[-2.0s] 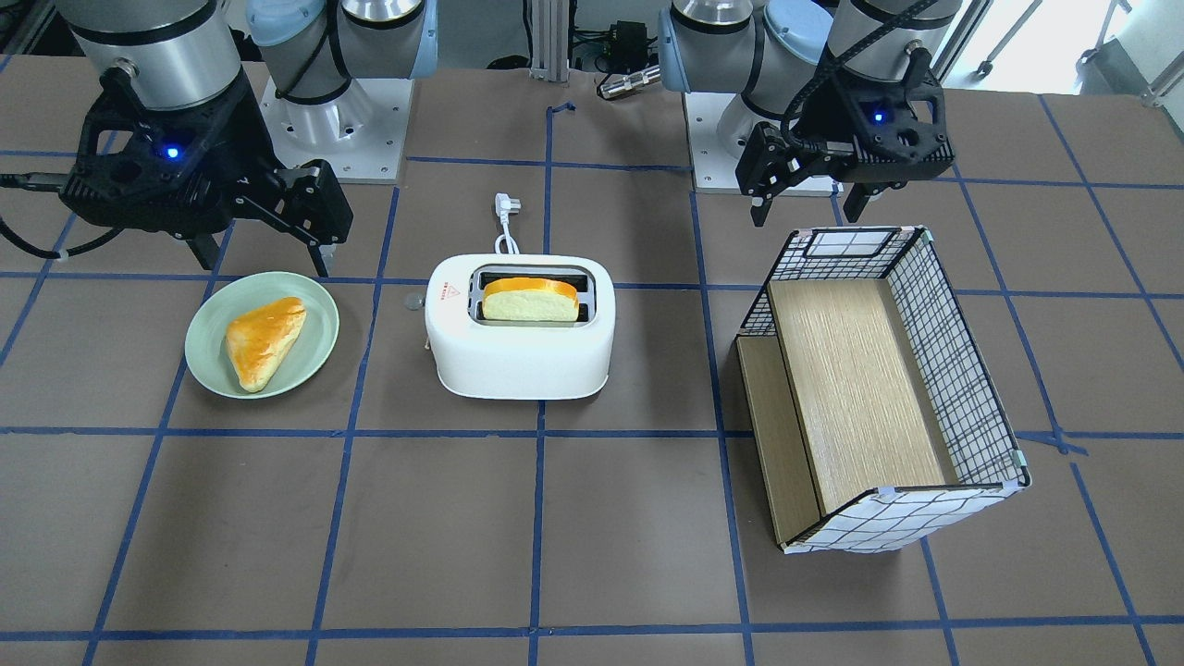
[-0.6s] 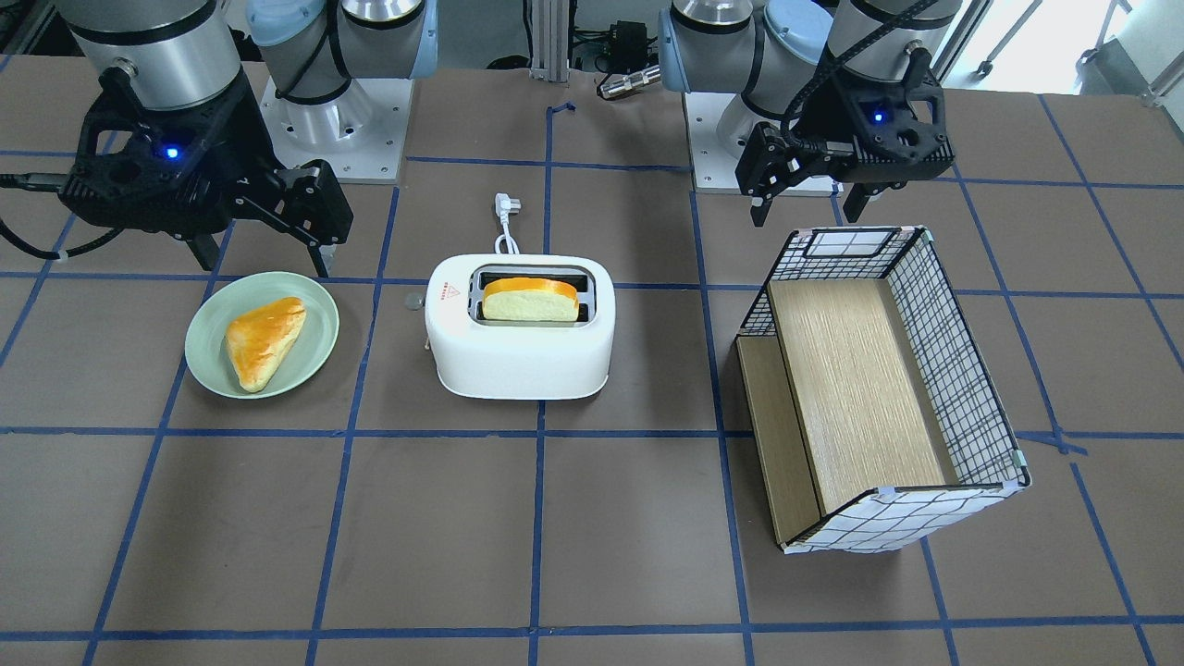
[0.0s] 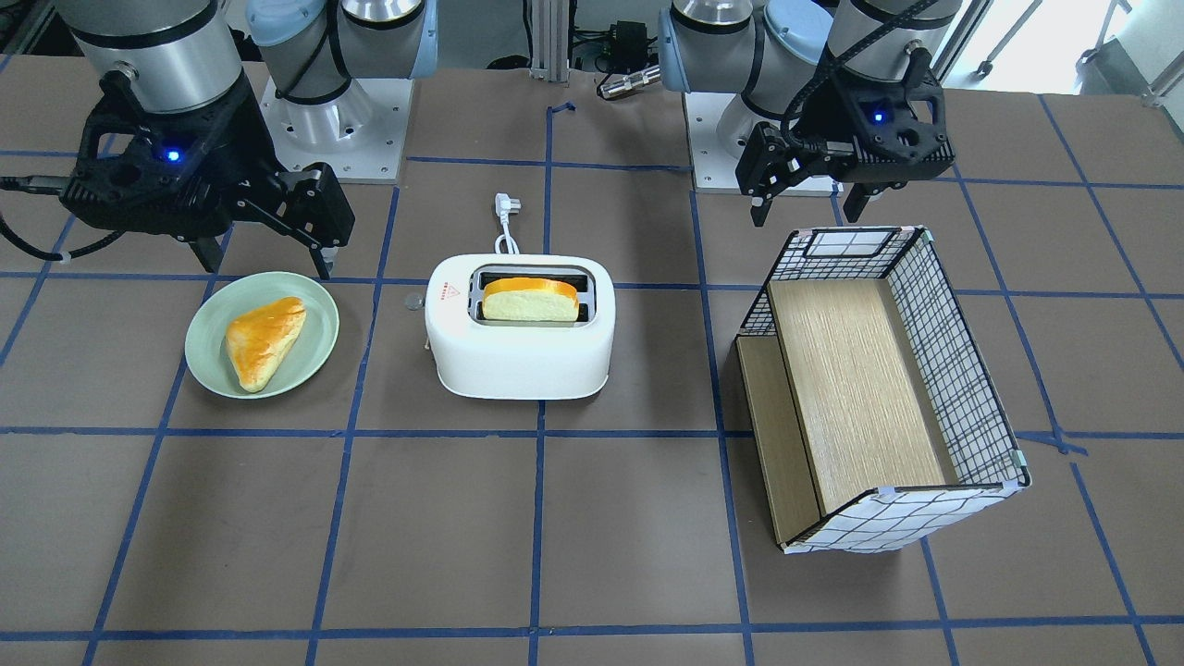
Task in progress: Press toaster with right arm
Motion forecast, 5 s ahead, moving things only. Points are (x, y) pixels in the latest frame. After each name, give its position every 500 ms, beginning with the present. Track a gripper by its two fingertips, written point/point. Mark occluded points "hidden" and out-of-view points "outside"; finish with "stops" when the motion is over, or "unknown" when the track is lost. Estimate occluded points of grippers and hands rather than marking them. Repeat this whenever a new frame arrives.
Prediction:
robot's right gripper: (326, 274)/(222, 267) (319, 276)/(238, 270) (286, 275)/(279, 275) (307, 273)/(306, 273) (372, 271)/(371, 271) (390, 285)/(389, 285) (394, 312)/(394, 312) (404, 305)/(404, 305) (411, 300)/(411, 300) stops

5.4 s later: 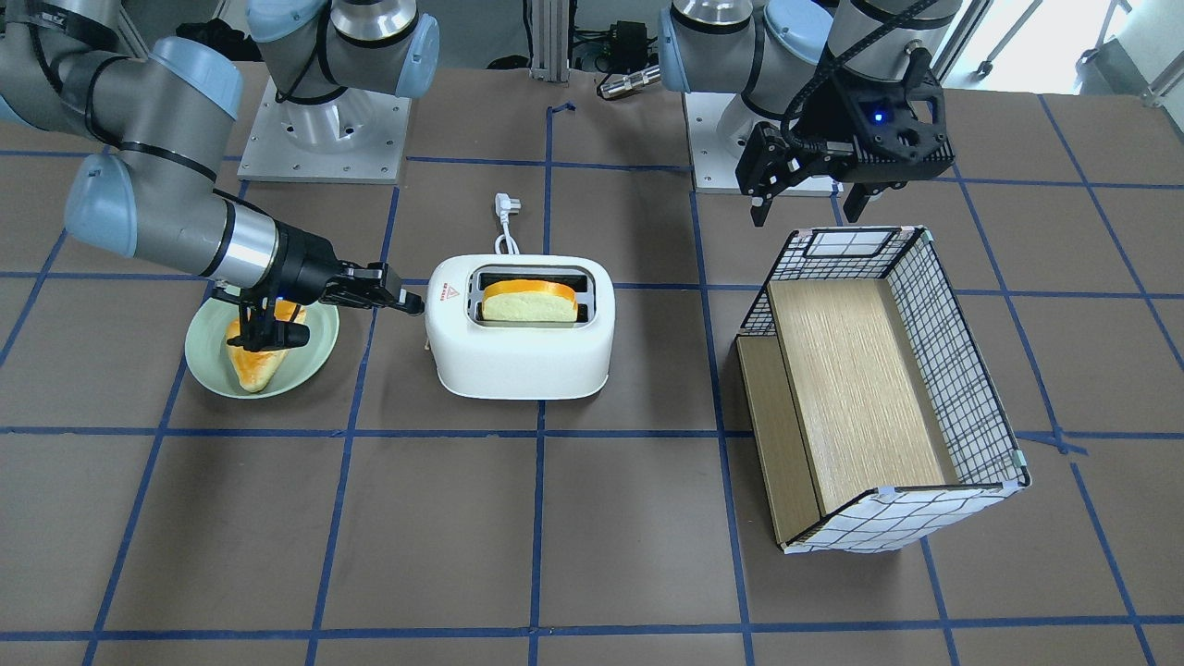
robot's right gripper: (419, 306)/(419, 306) (419, 313)/(419, 313) (422, 319)/(422, 319) (423, 324)/(423, 324) (423, 326)/(423, 326) (421, 326)/(421, 326) (396, 333)/(396, 333) (350, 337)/(350, 338) (291, 309)/(290, 309) (291, 281)/(291, 281) (306, 274)/(306, 274)

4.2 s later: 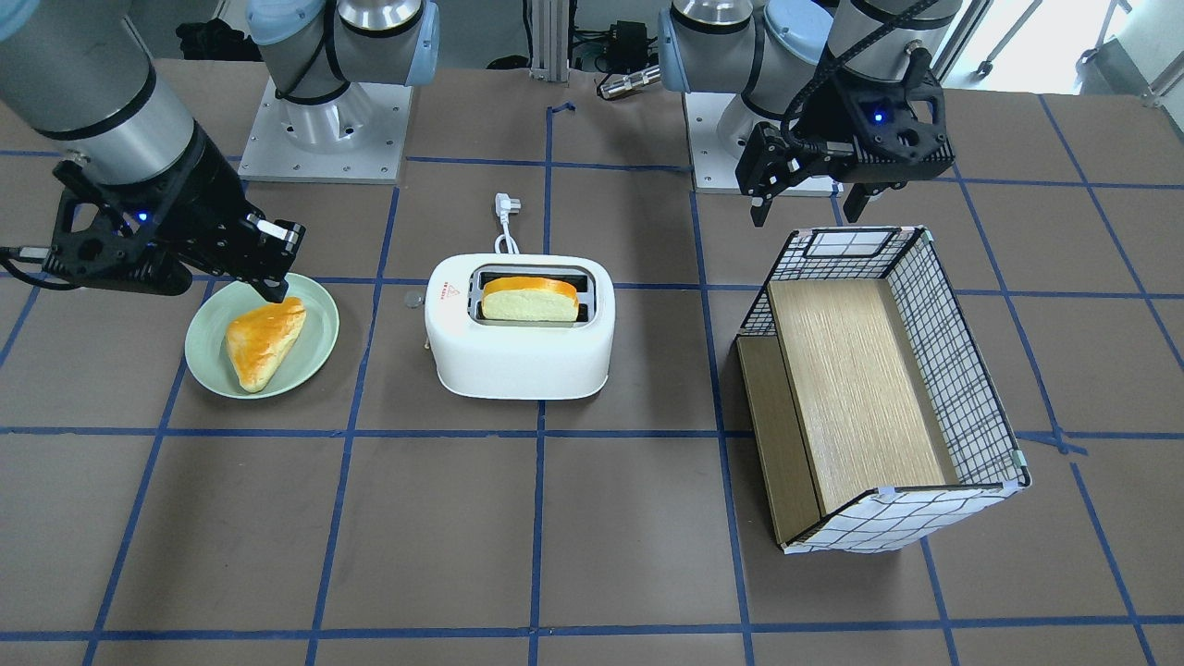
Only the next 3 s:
robot's right gripper: (282, 295)/(282, 295) (303, 275)/(302, 275) (305, 270)/(304, 270) (301, 267)/(301, 267) (291, 261)/(290, 261) (302, 273)/(254, 269) (324, 265)/(222, 257)

